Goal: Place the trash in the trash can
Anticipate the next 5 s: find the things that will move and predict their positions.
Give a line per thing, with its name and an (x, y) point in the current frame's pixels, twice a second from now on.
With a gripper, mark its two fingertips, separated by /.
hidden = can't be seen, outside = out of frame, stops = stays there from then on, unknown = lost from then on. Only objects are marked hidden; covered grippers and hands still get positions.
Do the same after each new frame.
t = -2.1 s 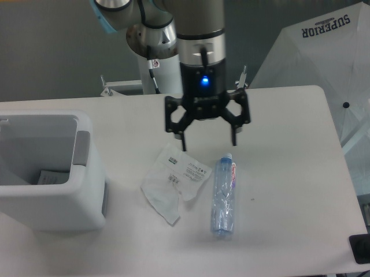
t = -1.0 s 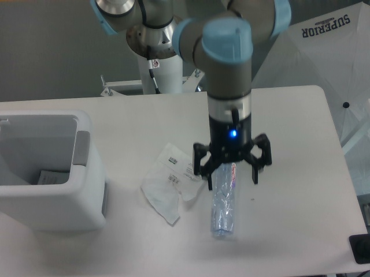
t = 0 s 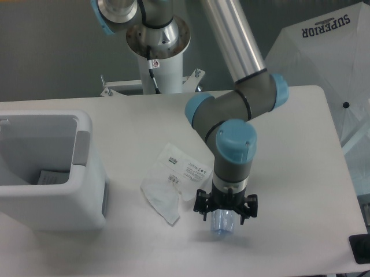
clear plastic bottle: (224, 196) (224, 196) (224, 196) (224, 196) (224, 196) (224, 196) (225, 196) (226, 196) (227, 195) (236, 211) (212, 205)
gripper: (242, 220)/(208, 218) (236, 228)/(204, 221) (240, 227)/(208, 221) (241, 227)/(210, 222) (238, 228)/(209, 223) (236, 227)/(210, 223) (238, 226)/(213, 222) (237, 226)/(214, 222) (237, 226)/(215, 222) (256, 233)/(229, 233) (242, 238)/(205, 243)

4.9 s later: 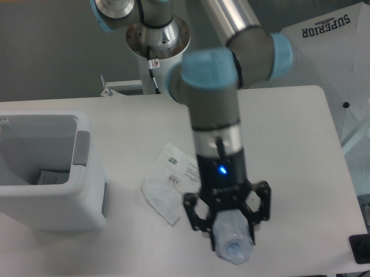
clear plastic bottle: (228, 212) (158, 184) (92, 166) (36, 159) (21, 155) (22, 160) (51, 162) (68, 162) stops
gripper: (255, 242)/(219, 248) (183, 216)/(140, 220) (111, 187)/(64, 188) (19, 184)/outside (7, 179)/outside (24, 186)/outside (26, 177)/outside (85, 163)/(31, 161) (212, 170)/(171, 179) (227, 183)/(192, 189) (221, 186)/(190, 180)

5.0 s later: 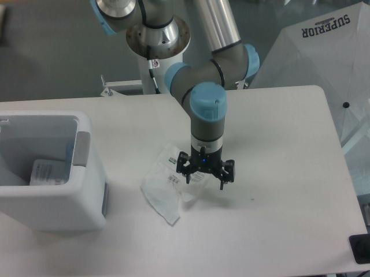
white plastic wrapper: (175, 182) (175, 182) (174, 184) (172, 189) (173, 191) (187, 190) (164, 162) (104, 128) (56, 126) (18, 127) (14, 136)
gripper: (221, 186)/(190, 180) (217, 191)/(188, 184) (206, 192)/(179, 185) (194, 192)/(183, 189) (191, 187)/(187, 186) (200, 182)/(194, 181) (193, 150)/(185, 149) (97, 115)/(88, 112) (43, 123)/(36, 119) (19, 124)/(12, 120) (20, 135)/(13, 130)

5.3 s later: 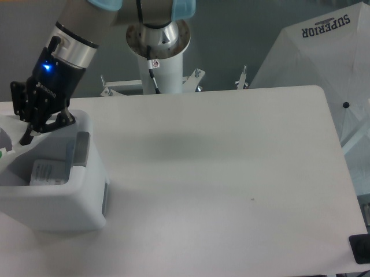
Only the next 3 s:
white plastic wrapper: (12, 141) (13, 150) (15, 154) (17, 157) (27, 162) (38, 170) (47, 178)
gripper: (25, 145)/(19, 140) (25, 143)/(19, 138) (29, 146)/(23, 142) (29, 146)/(22, 141) (34, 153)/(27, 148) (47, 153)/(13, 129) (106, 131)/(63, 112)

